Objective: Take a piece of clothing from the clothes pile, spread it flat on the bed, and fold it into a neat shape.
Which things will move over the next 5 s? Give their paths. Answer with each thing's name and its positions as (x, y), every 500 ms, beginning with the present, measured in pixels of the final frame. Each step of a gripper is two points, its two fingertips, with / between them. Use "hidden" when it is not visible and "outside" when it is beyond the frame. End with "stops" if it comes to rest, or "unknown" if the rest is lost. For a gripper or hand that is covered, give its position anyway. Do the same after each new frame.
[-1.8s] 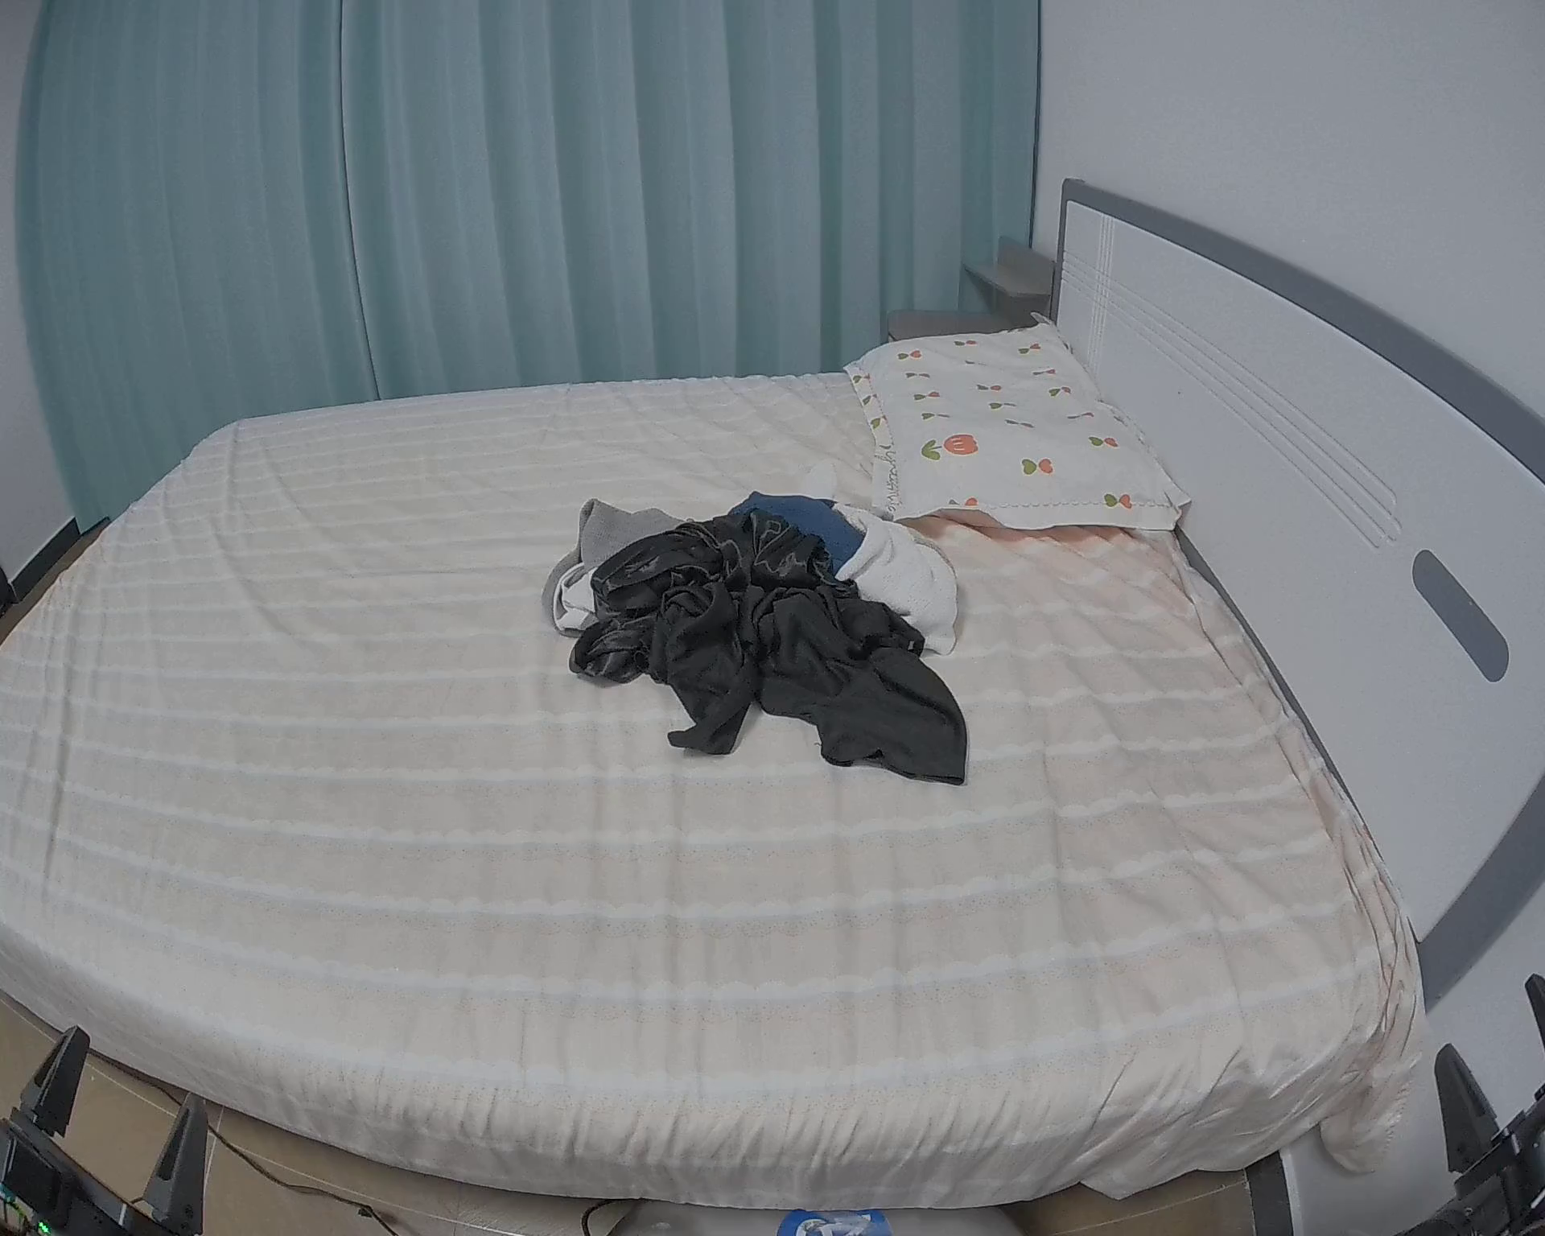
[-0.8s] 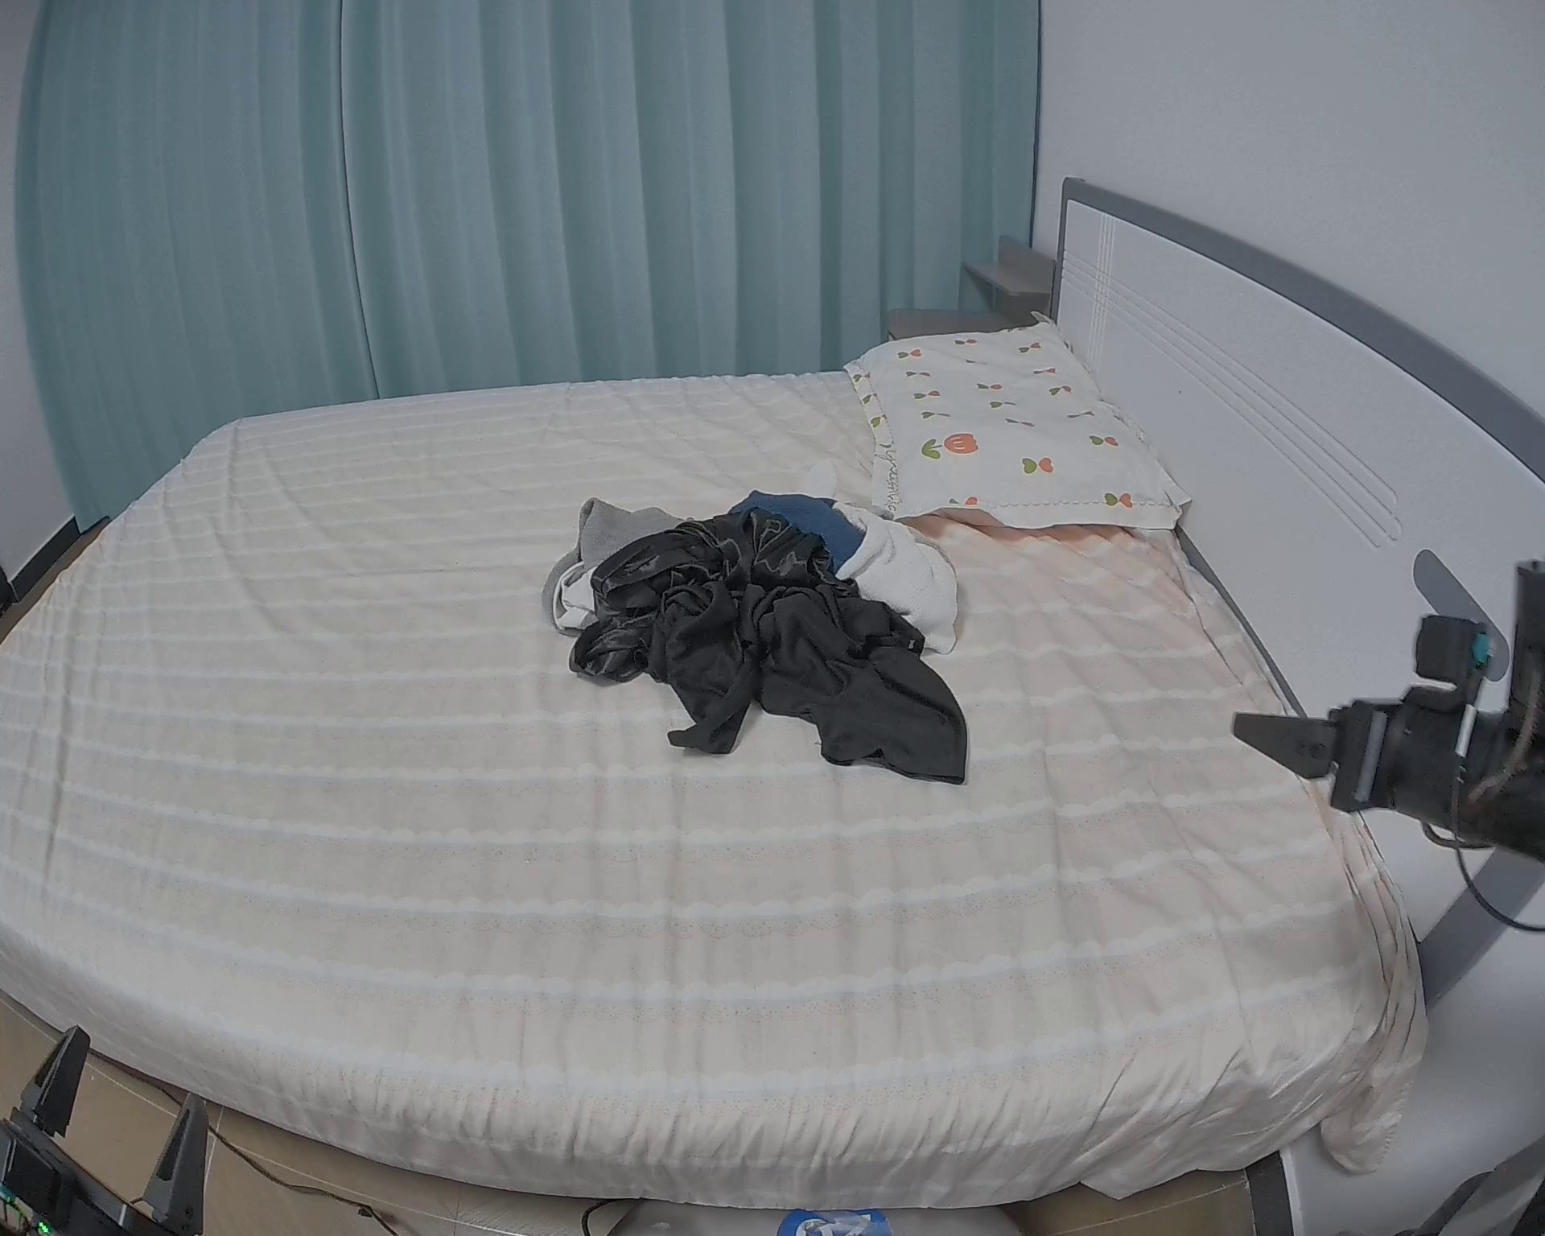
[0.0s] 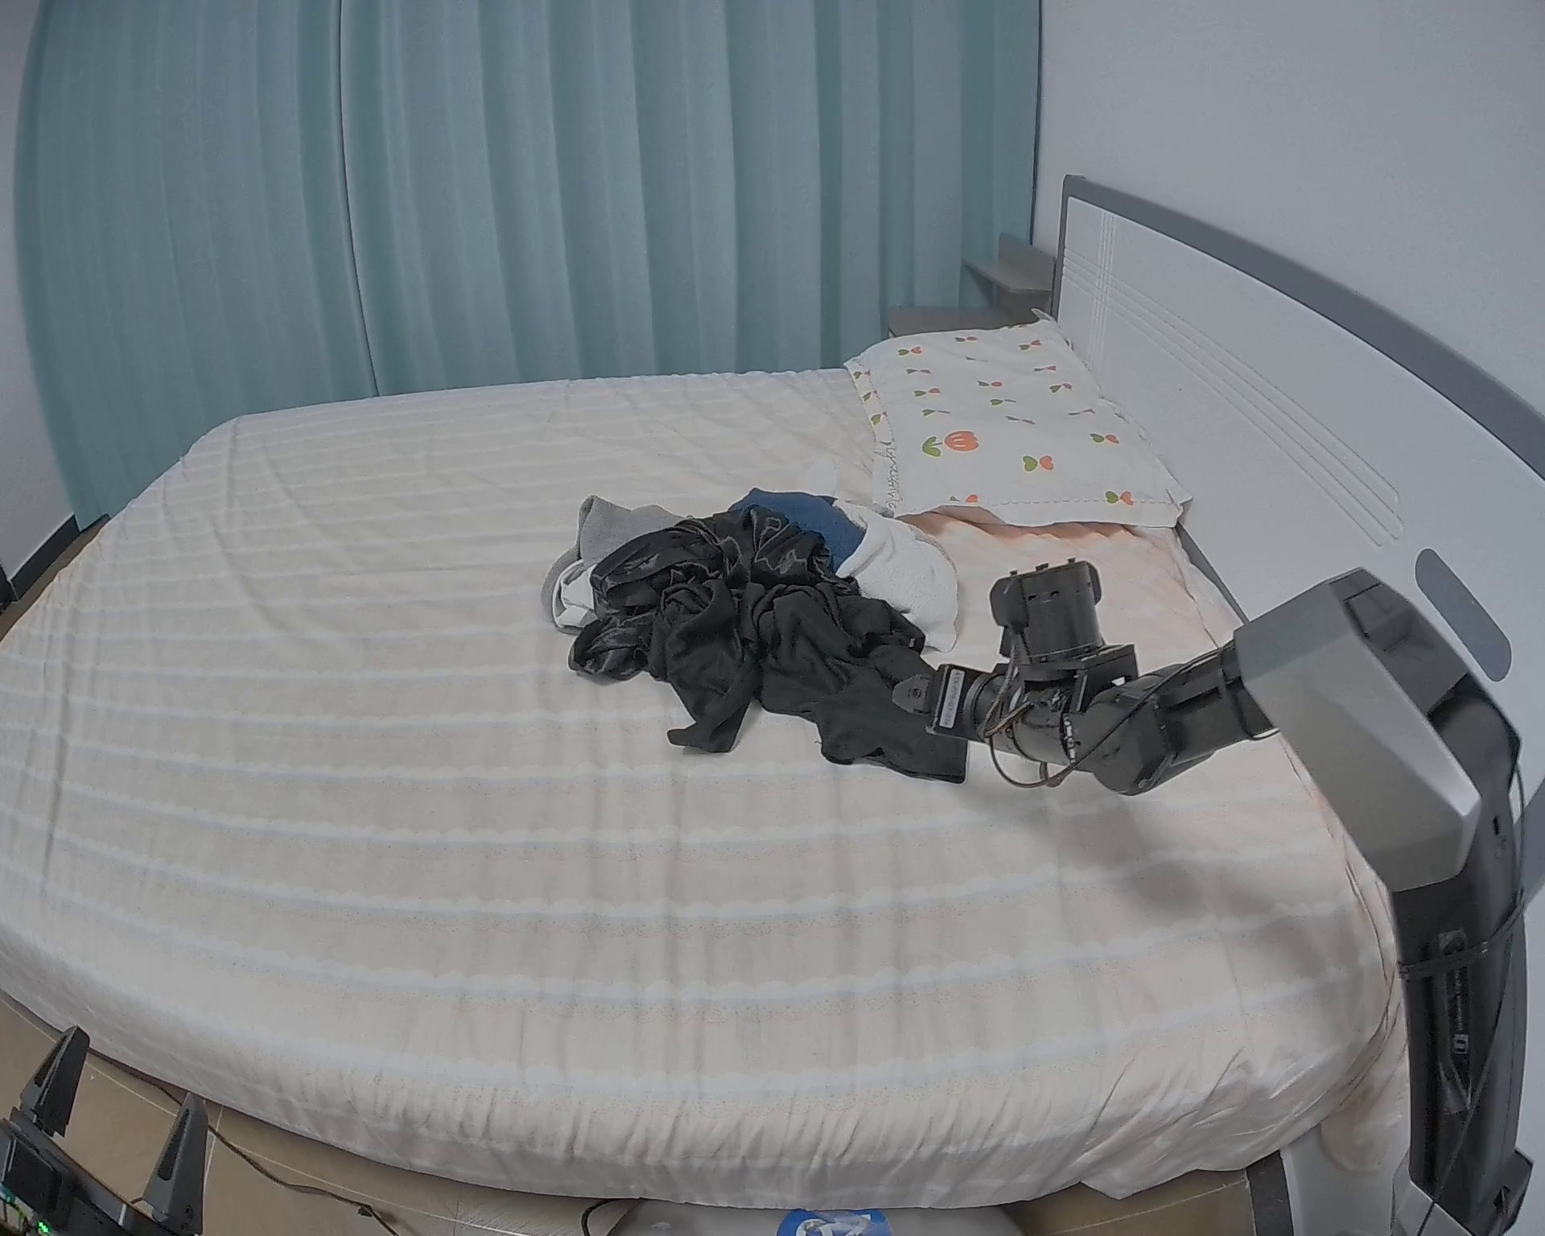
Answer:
black T-shirt: (806, 673) (806, 673) (806, 673) (804, 672) (800, 670) (808, 684) (835, 715) (862, 746) (885, 775) (900, 791) (940, 753)
robot's left gripper: (83, 1031)/(192, 1096) (82, 1031)/(192, 1096) (82, 1030)/(193, 1096) (82, 1031)/(192, 1096) (82, 1031)/(192, 1095) (45, 995)/(145, 1061) (114, 913)/(222, 1017) (361, 851)/(481, 937) (614, 810)/(751, 861) (707, 790)/(835, 825) (693, 750)/(812, 758)
robot's right gripper: (902, 692)/(997, 715) (891, 719)/(979, 743) (882, 729)/(965, 756) (911, 723)/(916, 725) (900, 716)/(905, 719) (971, 731)/(976, 735) (1047, 732)/(1051, 736) (1032, 732)/(1036, 735) (1024, 762)/(1028, 765) (1066, 739)/(1069, 742) (1127, 610)/(1129, 615)

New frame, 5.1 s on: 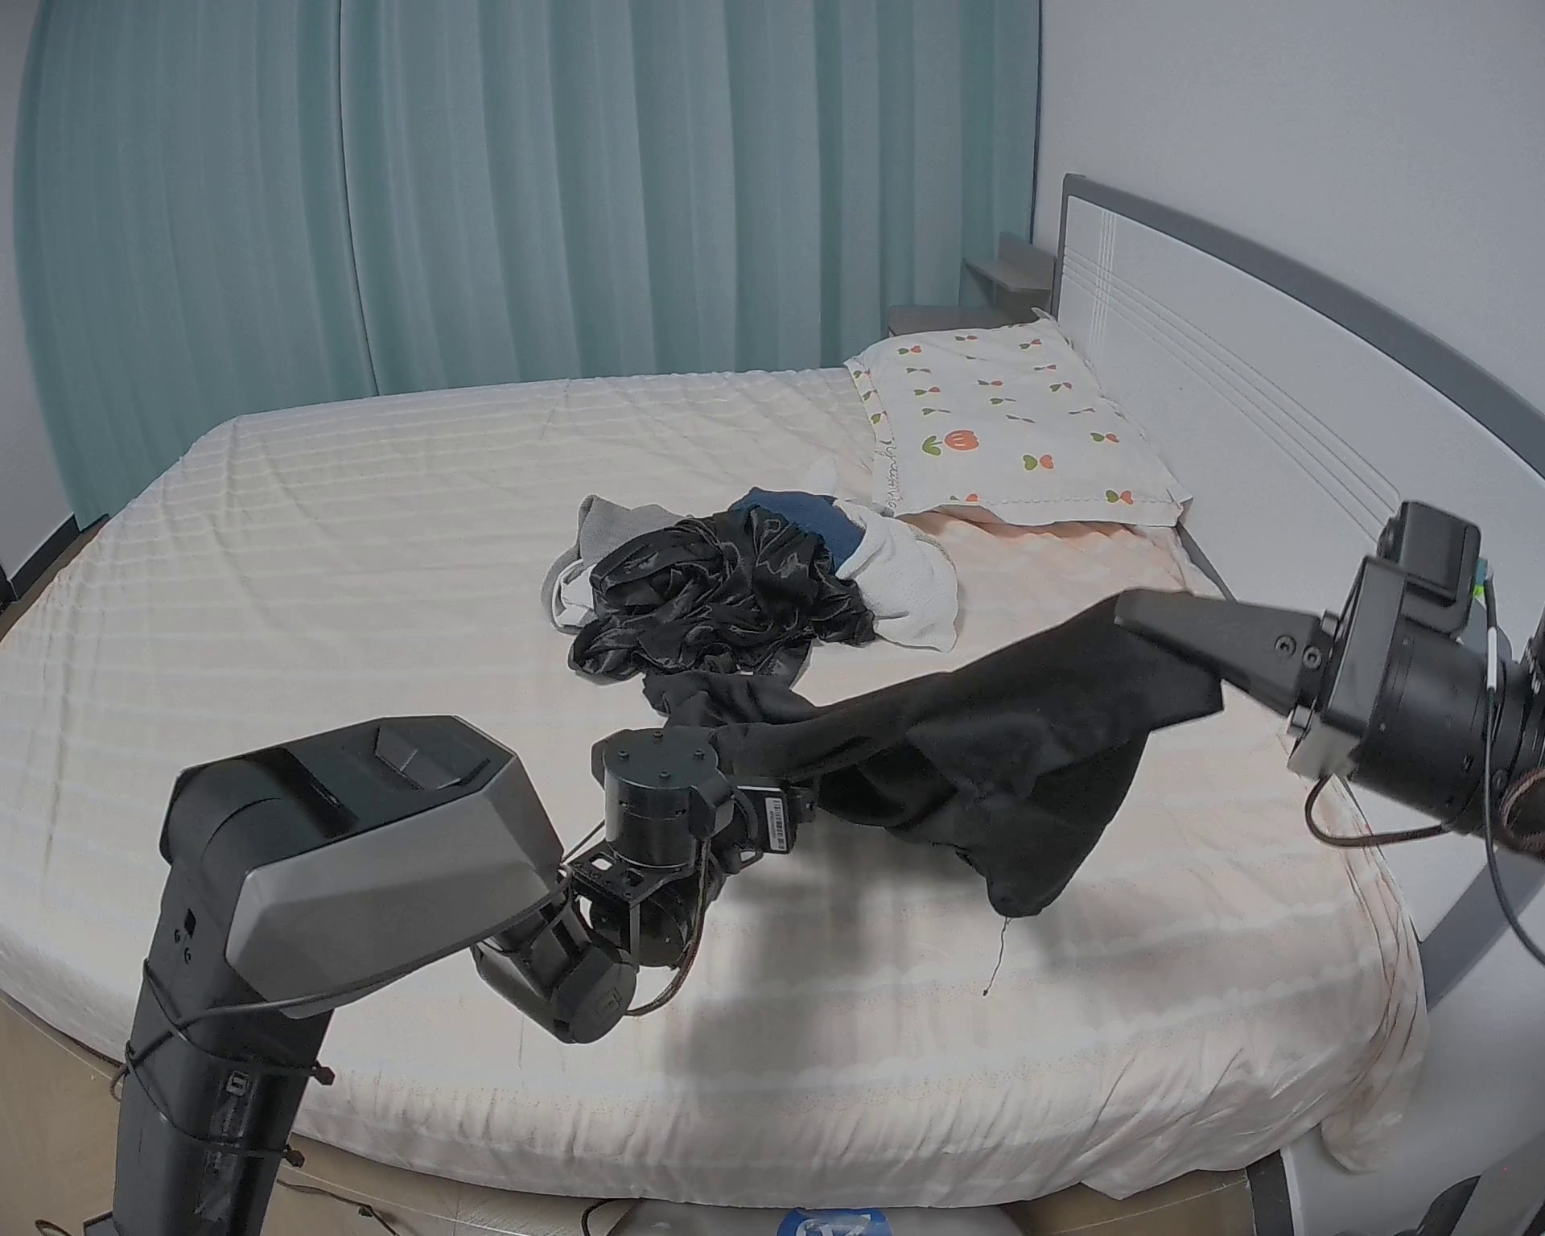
black T-shirt: (949, 744) (973, 725) (933, 770) (891, 765) (839, 828) (828, 858) stops
robot's left gripper: (671, 747)/(787, 748) (623, 777)/(723, 770) (643, 779)/(650, 778) (610, 660)/(618, 657) (528, 733)/(534, 728) (526, 797)/(532, 793) (519, 801)/(525, 796) (506, 782)/(511, 777) (503, 774)/(508, 769) (494, 758)/(500, 753) (483, 747)/(488, 742)
robot's right gripper: (1152, 559)/(1153, 564) (1189, 497)/(1190, 503) (1127, 560)/(1130, 565) (1081, 498)/(1085, 504) (1101, 601)/(1103, 606) (1076, 683)/(1079, 688) (1083, 705)/(1086, 710) (1105, 663)/(1108, 669) (1116, 647)/(1119, 652) (1109, 636)/(1112, 641) (1115, 617)/(1119, 622)

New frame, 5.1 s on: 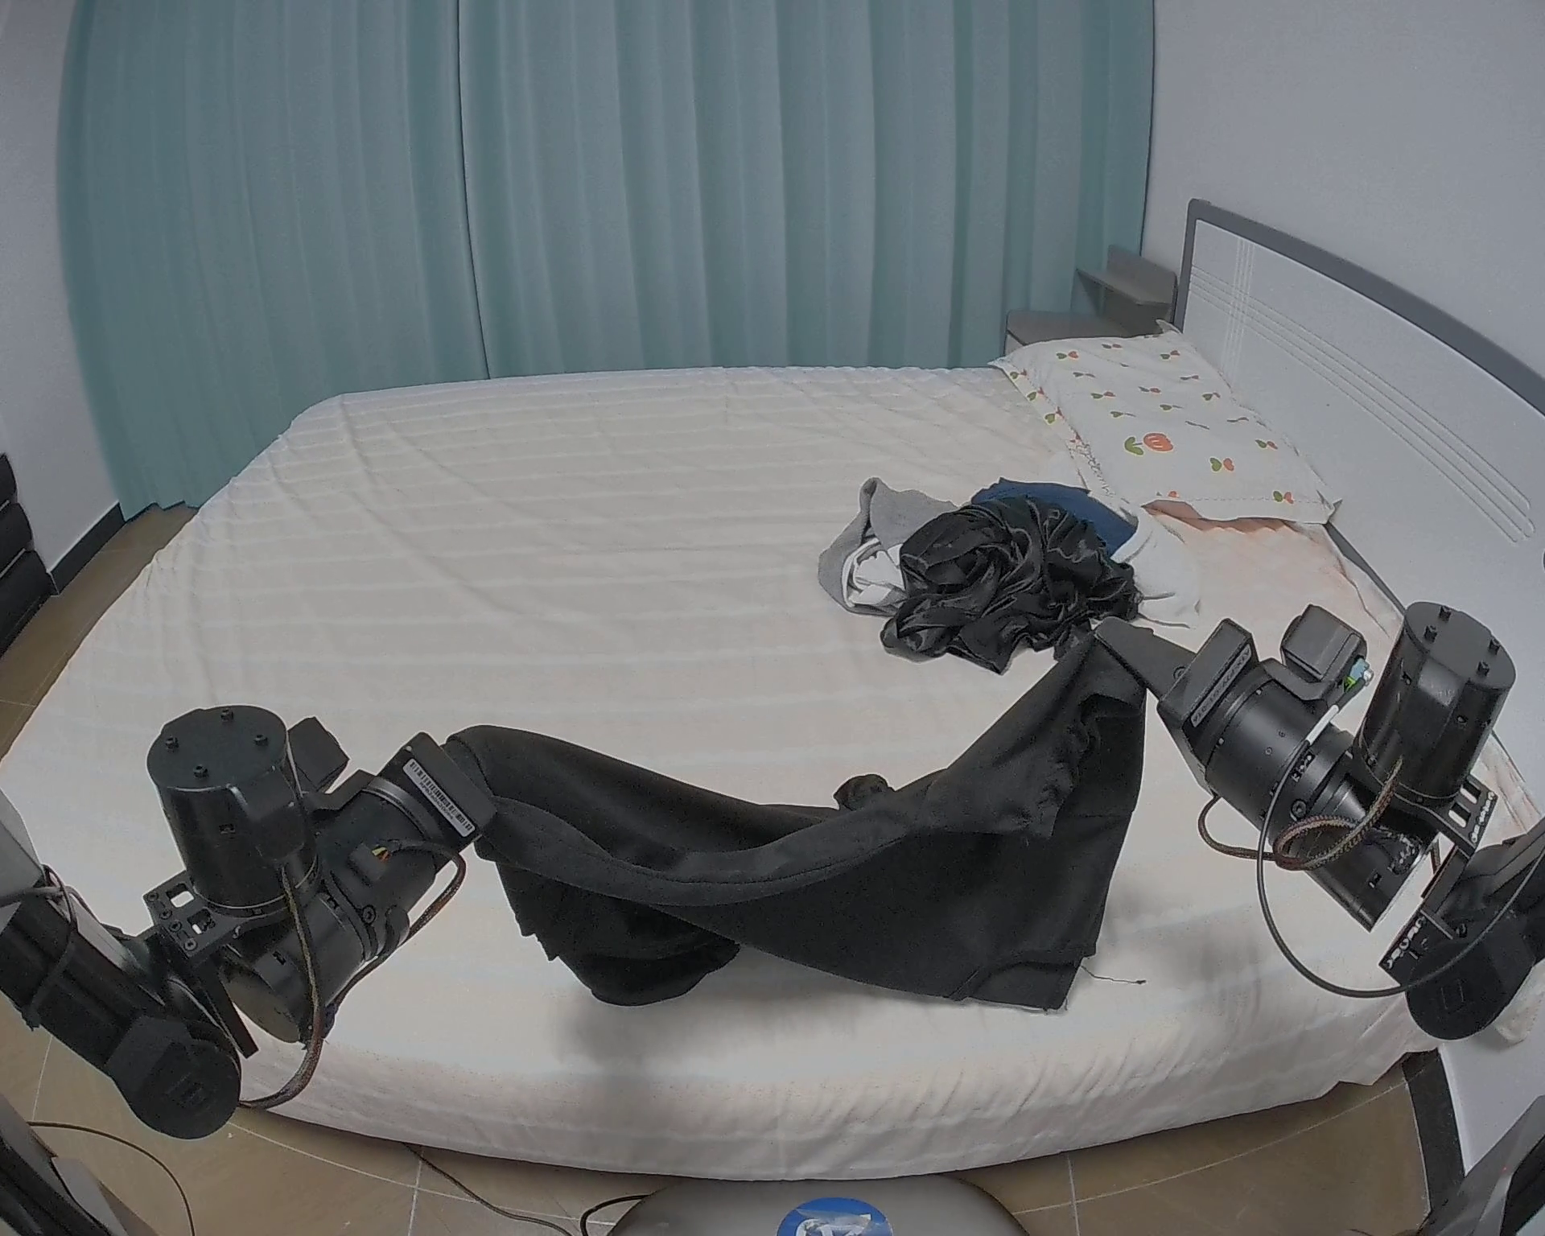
black T-shirt: (835, 859) (837, 865) (835, 869) (835, 852) (864, 777) (929, 654) (848, 702) (835, 785) (821, 857) (797, 910) (791, 907)
robot's left gripper: (482, 747)/(487, 742) (478, 750)/(483, 745) (482, 765)/(487, 760) (463, 794)/(469, 790) (401, 704)/(407, 698) (392, 604)/(398, 597) (450, 683)/(456, 677) (508, 716)/(513, 710) (532, 751)/(544, 736) (493, 780)/(555, 700) (461, 720)/(533, 657)
robot's right gripper: (1115, 619)/(1118, 624) (1118, 612)/(1121, 617) (1118, 608)/(1121, 613) (1170, 618)/(1173, 623) (1368, 349)/(1367, 358) (1251, 109)/(1253, 118) (1077, 188)/(1081, 194) (1028, 250)/(1033, 255) (987, 385)/(991, 389) (936, 566)/(1017, 605) (1010, 617)/(1086, 657)

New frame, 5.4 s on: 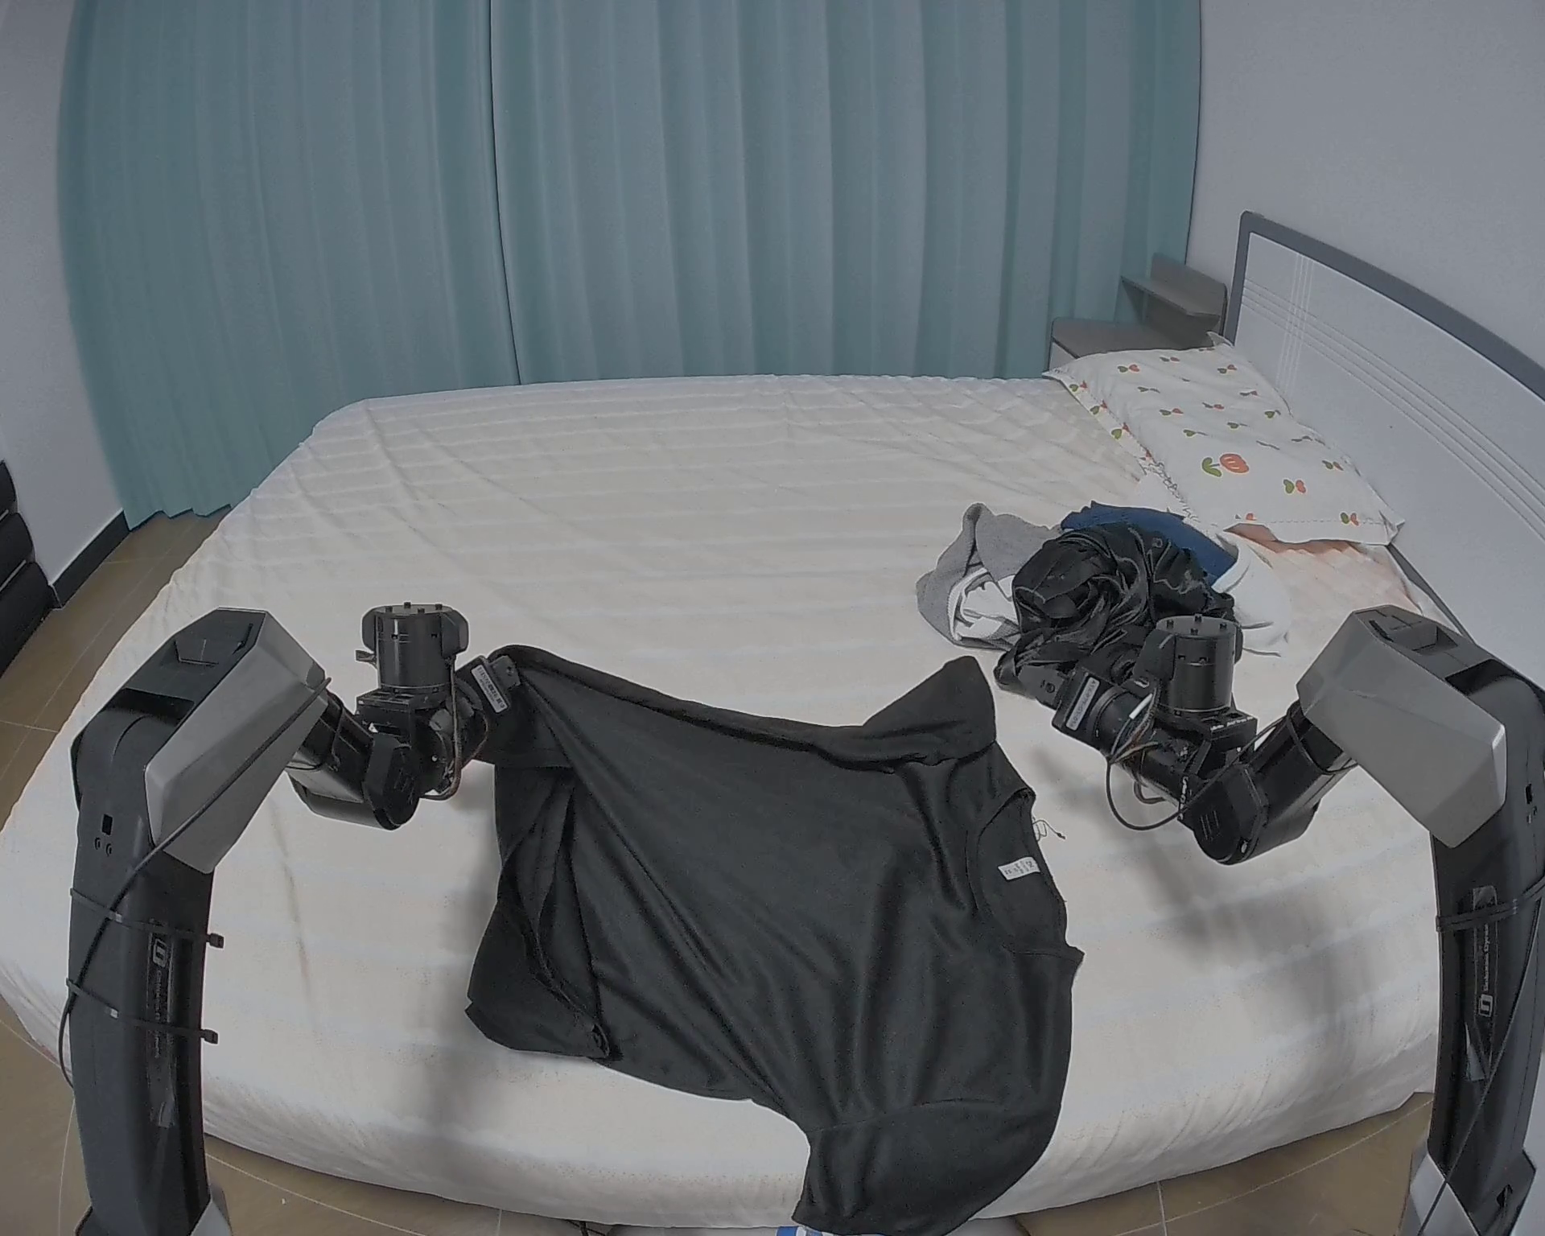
robot's left gripper: (422, 714)/(500, 665) (375, 729)/(447, 679) (382, 777)/(454, 729) (378, 797)/(452, 749) (395, 847)/(470, 795) (440, 877)/(516, 815) (475, 915)/(552, 846) (514, 895)/(622, 859) (541, 920)/(663, 920) (516, 935)/(522, 935) (402, 940)/(408, 939)
robot's right gripper: (1030, 676)/(1106, 715) (996, 742)/(1069, 782) (958, 768)/(1021, 800) (1044, 723)/(1048, 725) (1051, 712)/(1088, 740) (1064, 748)/(1129, 798) (1092, 788)/(1147, 857) (1089, 802)/(1147, 867) (1088, 806)/(1147, 868) (1084, 813)/(1144, 874) (1070, 853)/(1133, 910)

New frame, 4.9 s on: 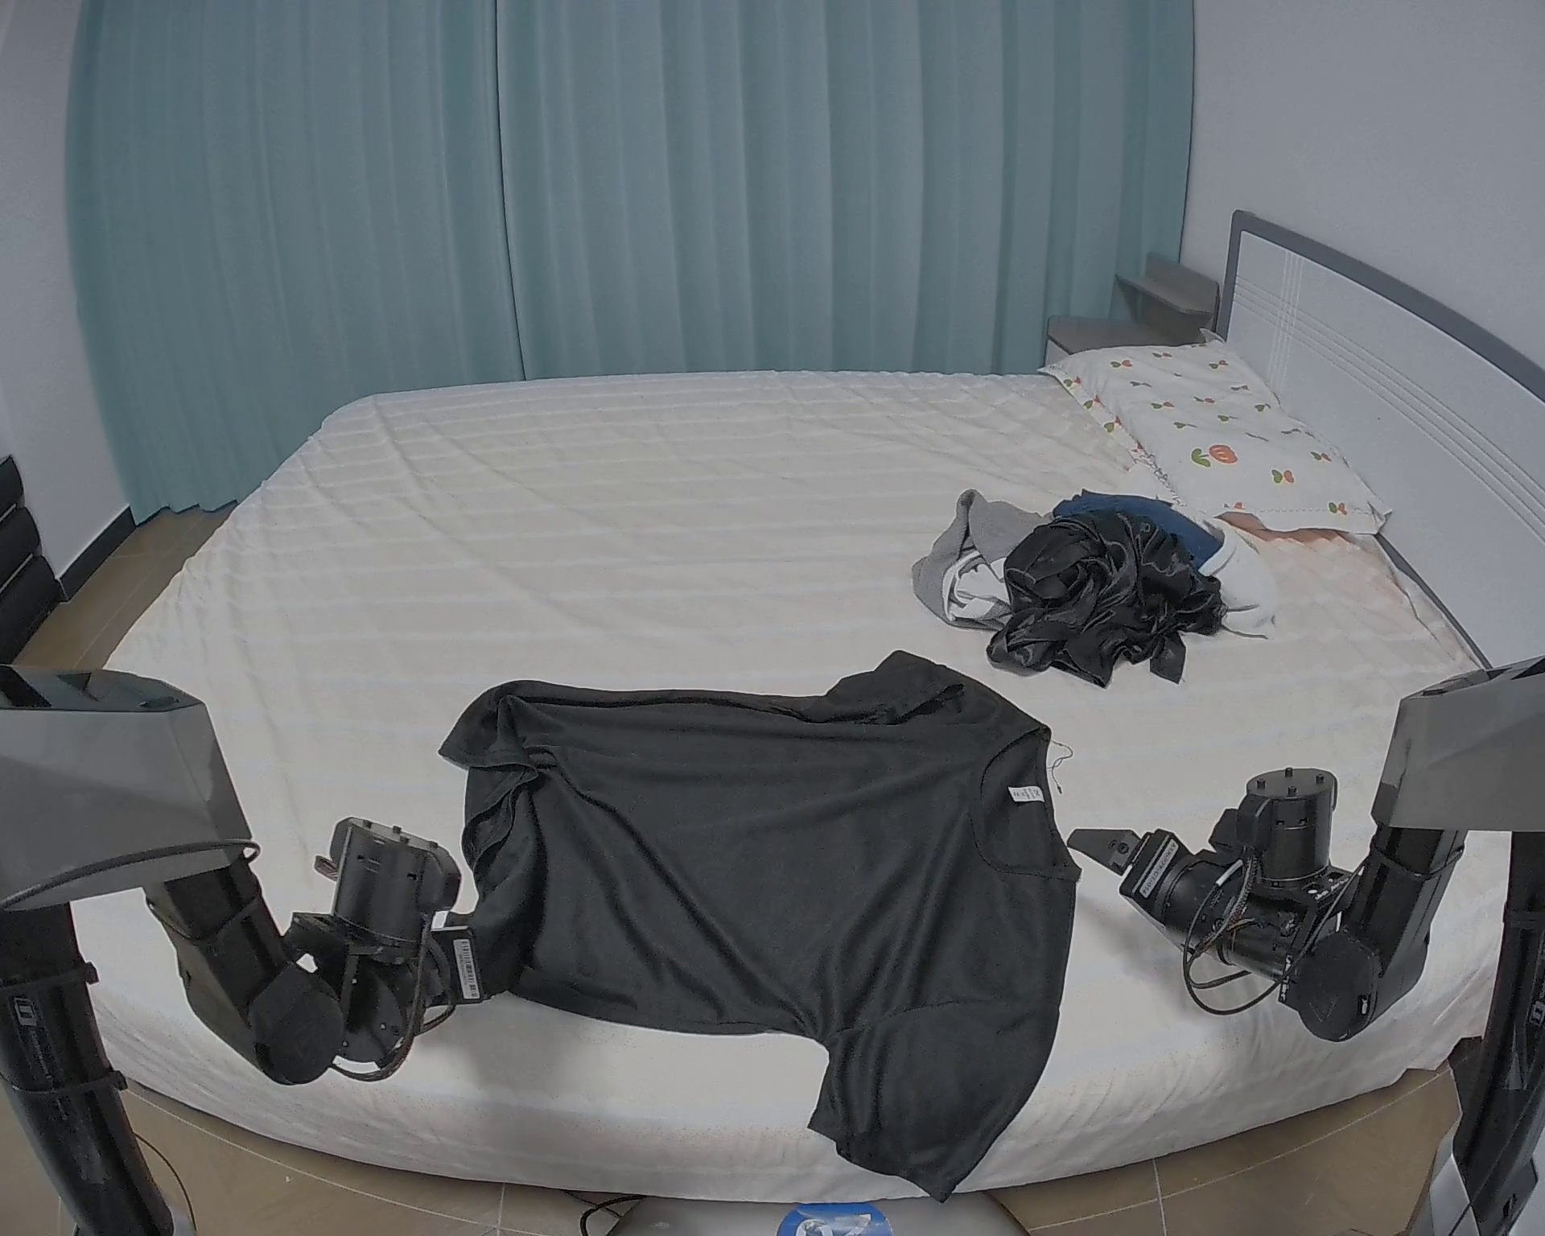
black T-shirt: (780, 876) (765, 876) (764, 878) (767, 882) (772, 886) (772, 886) (769, 886) (798, 892) (818, 913) (818, 927) (818, 929)
robot's left gripper: (417, 941)/(423, 941) (357, 964)/(362, 962) (321, 975)/(326, 974) (319, 1010)/(324, 1009) (321, 1035)/(327, 1034) (288, 1020)/(385, 1003) (308, 967)/(397, 930) (309, 954)/(395, 911) (323, 950)/(403, 898) (366, 866)/(438, 800) (439, 802)/(506, 739)
robot's right gripper: (1076, 835)/(1137, 894) (1028, 933)/(1099, 978) (1035, 966)/(1040, 968) (1120, 952)/(1124, 953) (1141, 942)/(1146, 944) (1104, 914)/(1181, 941) (1106, 889)/(1183, 917) (1100, 894)/(1178, 921) (1099, 897)/(1177, 924) stops

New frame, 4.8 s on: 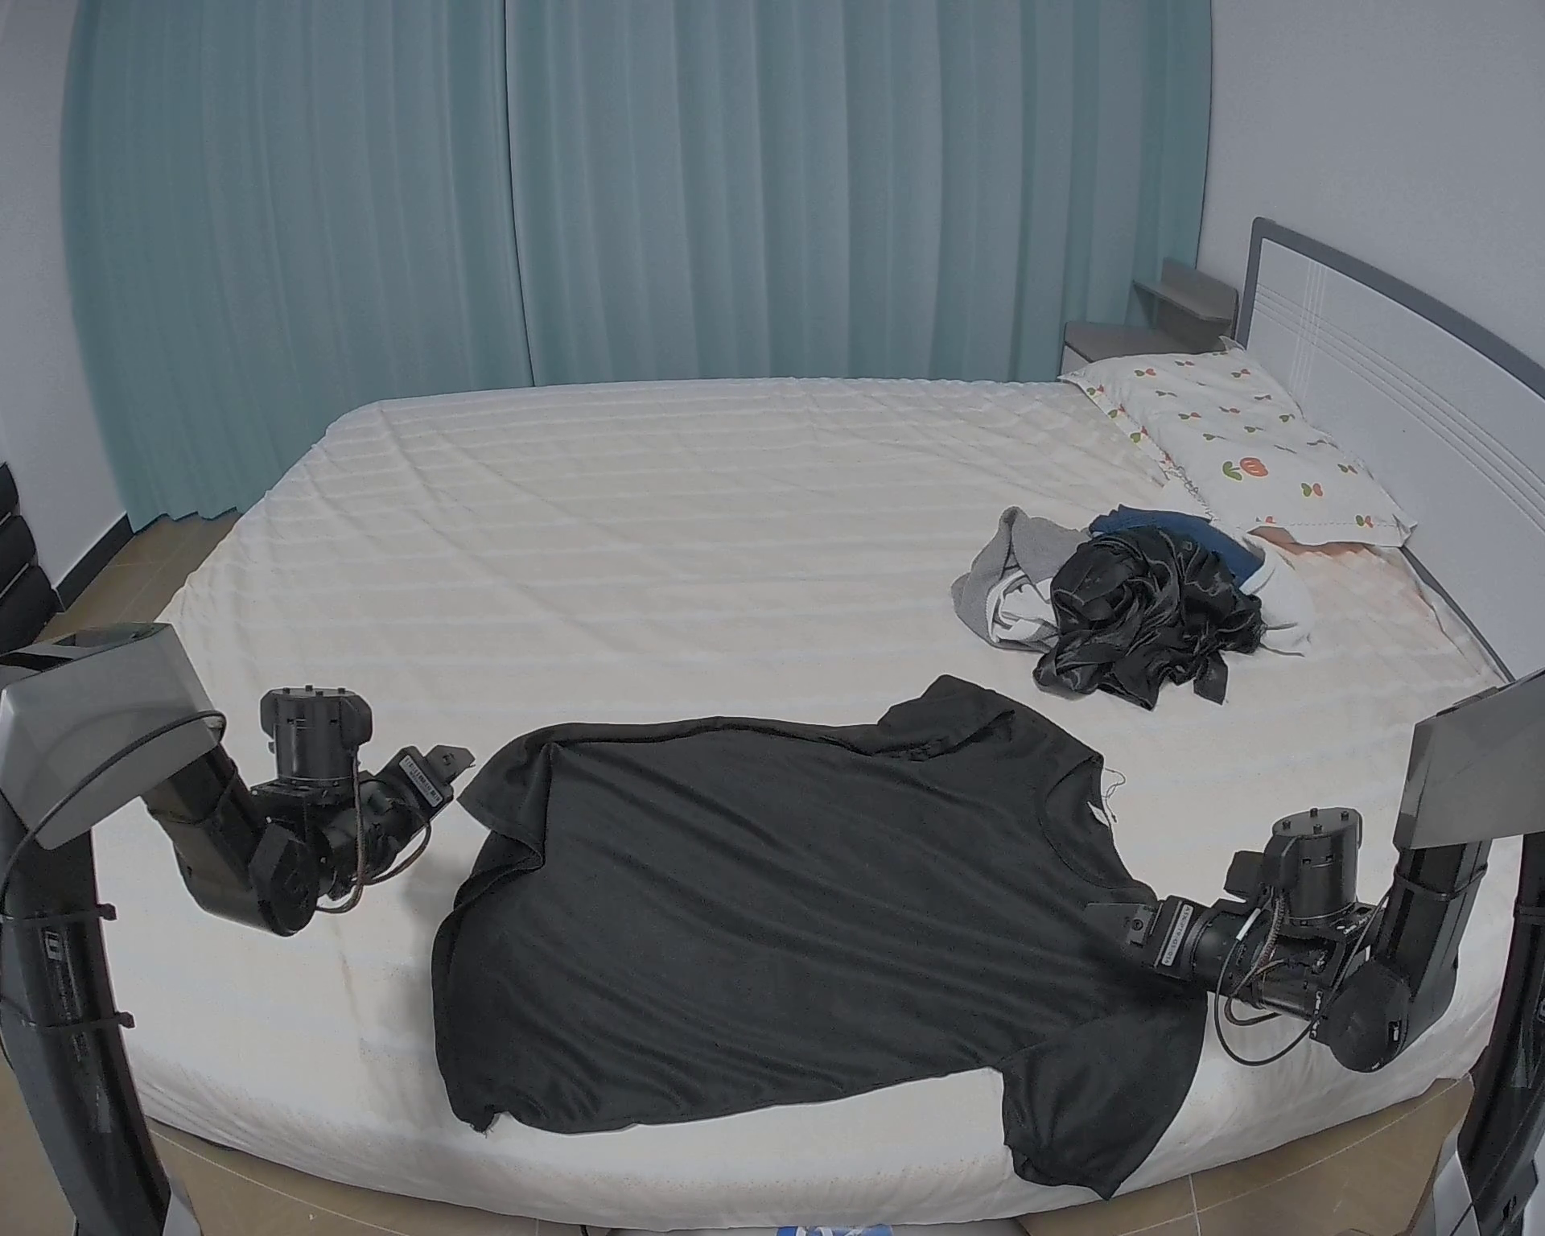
black T-shirt: (818, 929) (818, 929) (816, 928) (806, 920) (806, 923) (806, 925) (808, 912) (811, 893) stops
robot's left gripper: (408, 817)/(475, 752) (458, 816)/(525, 756) (482, 765)/(496, 749) (456, 698)/(459, 693) (434, 734)/(477, 665) (413, 772)/(450, 692) (418, 805)/(458, 717) (442, 952)/(502, 874) (449, 1065)/(522, 1000) (467, 1055)/(518, 1019) (456, 1051)/(461, 1049)
robot's right gripper: (1093, 902)/(1170, 930) (1093, 895)/(1170, 925) (1088, 900)/(1165, 929) (1085, 897)/(1161, 926) (1081, 903)/(1158, 931) (1089, 884)/(1165, 914) (1101, 871)/(1176, 902) (1099, 875)/(1174, 906) (1099, 882)/(1175, 912) (1099, 880)/(1175, 910) (1105, 923)/(1183, 944)

